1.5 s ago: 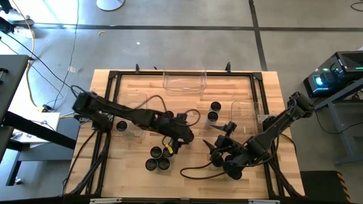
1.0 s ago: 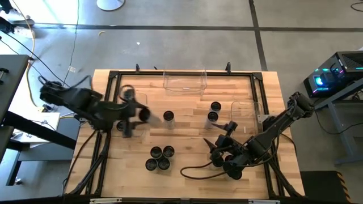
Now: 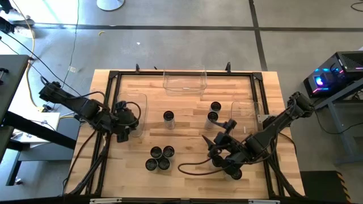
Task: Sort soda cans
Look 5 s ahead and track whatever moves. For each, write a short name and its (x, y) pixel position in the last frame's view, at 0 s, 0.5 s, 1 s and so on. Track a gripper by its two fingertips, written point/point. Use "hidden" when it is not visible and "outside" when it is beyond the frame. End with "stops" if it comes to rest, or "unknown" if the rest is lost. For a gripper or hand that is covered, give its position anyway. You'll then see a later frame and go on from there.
robot's left gripper: (135, 118)/(136, 128) (134, 119)/(135, 130) (133, 122)/(133, 133) (132, 122)/(132, 133) (140, 119)/(139, 131) (164, 116)/(163, 130) (170, 120)/(169, 134) (169, 119)/(168, 133) stops
robot's right gripper: (202, 135)/(211, 121) (202, 134)/(211, 121) (202, 134)/(210, 121) (202, 134)/(210, 121) (202, 135)/(210, 121) (203, 153)/(208, 137) (215, 169)/(220, 155) (215, 149)/(218, 134) (214, 161)/(219, 148) (212, 162)/(218, 149) (210, 162)/(216, 149)

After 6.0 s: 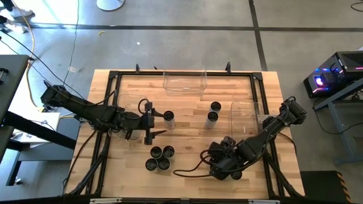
pale pink can with black top: hidden hidden hidden hidden hidden (203, 153) (197, 150) (190, 143) (194, 132) (194, 130) (191, 127)
robot's left gripper: (167, 117)/(167, 130) (167, 117)/(167, 130) (167, 117)/(167, 130) (167, 117)/(167, 131) (167, 117)/(167, 131) (179, 134)/(175, 147) (194, 141)/(187, 155) (196, 142)/(190, 154) (195, 127)/(194, 137) (191, 122)/(192, 131) (190, 121)/(192, 131)
robot's right gripper: (211, 164)/(217, 151) (210, 164)/(216, 151) (211, 167)/(215, 153) (215, 168)/(219, 155) (213, 167)/(216, 157) (206, 160)/(208, 149) (198, 155)/(200, 144) (193, 152)/(193, 140) (196, 143)/(202, 129) (195, 139)/(202, 125) (194, 134)/(199, 124)

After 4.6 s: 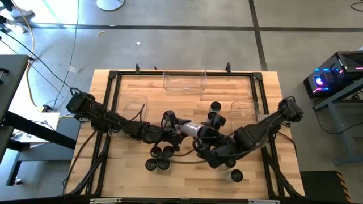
pale pink can with black top: (194, 130) (191, 127) (217, 128) (241, 125) (250, 129) (253, 135) (254, 137) (256, 138) stops
robot's left gripper: (191, 122)/(192, 131) (189, 117)/(192, 131) (178, 110)/(182, 126) (171, 109)/(176, 125) (171, 108)/(176, 125) (171, 108)/(176, 125) (171, 108)/(176, 125) (173, 111)/(177, 129) (176, 115)/(177, 133) (187, 115)/(189, 132) (198, 112)/(200, 128)
robot's right gripper: (194, 137)/(201, 123) (198, 134)/(202, 124) (222, 133)/(227, 124) (247, 129)/(253, 123) (252, 133)/(258, 126) (259, 140)/(264, 133) (259, 142)/(266, 132) (247, 135)/(255, 124) (223, 134)/(228, 123) (218, 133)/(224, 122) (214, 131)/(218, 119)

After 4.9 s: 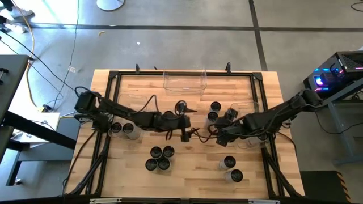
pale pink can with black top: (211, 120) (207, 122) (207, 122) (206, 122) (206, 123) (206, 123) (206, 123) (206, 122) hidden hidden (247, 140)
robot's left gripper: (197, 112)/(199, 128) (197, 110)/(199, 125) (197, 111)/(199, 126) (199, 107)/(201, 122) (196, 102)/(199, 117) (193, 99)/(197, 114) (177, 91)/(183, 106) (151, 89)/(161, 103) (149, 94)/(158, 108) stops
robot's right gripper: (214, 131)/(219, 119) (209, 139)/(212, 127) (219, 138)/(223, 126) (210, 130)/(215, 119) (210, 141)/(213, 129) (205, 129)/(207, 115) (207, 125)/(207, 113) (204, 131)/(203, 122) (230, 130)/(233, 120) (244, 129)/(248, 121) (241, 140)/(245, 132)

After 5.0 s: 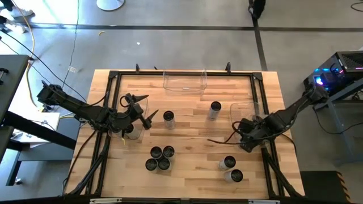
pale can with black top: (169, 120) (169, 120) (169, 120) (169, 120) (169, 120) (169, 120) (170, 120) (178, 126) (192, 135) stops
robot's left gripper: (149, 96)/(158, 110) (149, 95)/(159, 109) (152, 98)/(160, 113) (156, 104)/(162, 120) (163, 105)/(166, 121) (169, 107)/(172, 122) (169, 108)/(172, 121) (183, 119)/(183, 128) (197, 129)/(197, 138) (198, 131)/(196, 145) (185, 119)/(185, 134)
robot's right gripper: (241, 140)/(245, 132) (241, 143)/(247, 132) (225, 131)/(230, 118) (197, 134)/(199, 120) (195, 137)/(198, 123) (198, 139)/(201, 125) (198, 139)/(201, 125) (207, 143)/(211, 128) (209, 142)/(213, 127) (207, 142)/(212, 127) (193, 142)/(197, 128)

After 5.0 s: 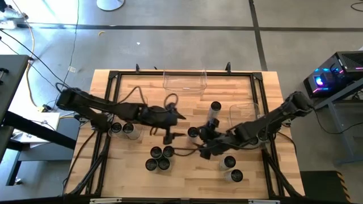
pale can with black top: (192, 136) (192, 136) (192, 136) (195, 133) (211, 127) (226, 125) (241, 123) (250, 122) hidden hidden hidden
robot's left gripper: (185, 119)/(185, 134) (171, 114)/(174, 127) (171, 114)/(174, 127) (172, 114)/(174, 128) (173, 114)/(175, 127) (173, 113)/(175, 127) (173, 113)/(175, 127) (173, 113)/(175, 127) (173, 113)/(175, 127) (176, 113)/(177, 128) (177, 112)/(179, 127)
robot's right gripper: (193, 142)/(197, 128) (189, 141)/(193, 128) (189, 138)/(193, 128) (190, 134)/(194, 125) (212, 126)/(216, 117) (235, 115)/(241, 107) (244, 116)/(251, 110) (249, 120)/(256, 114) (249, 123)/(256, 117) stops

